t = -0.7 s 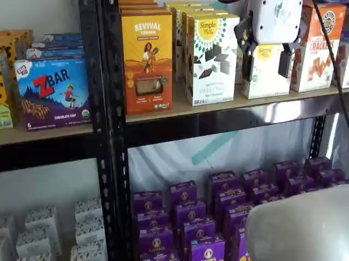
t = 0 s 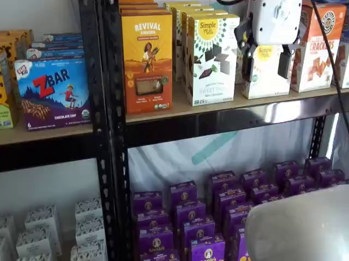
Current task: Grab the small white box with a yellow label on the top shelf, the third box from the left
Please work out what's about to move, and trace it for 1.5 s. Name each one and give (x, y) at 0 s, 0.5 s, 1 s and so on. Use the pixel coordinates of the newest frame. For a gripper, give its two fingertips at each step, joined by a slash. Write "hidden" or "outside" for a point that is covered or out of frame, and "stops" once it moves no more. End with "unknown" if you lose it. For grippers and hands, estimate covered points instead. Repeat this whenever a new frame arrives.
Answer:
black robot gripper: (249, 82)/(285, 79) (247, 74)/(281, 74) (254, 70)/(286, 66) (258, 67)/(289, 61)

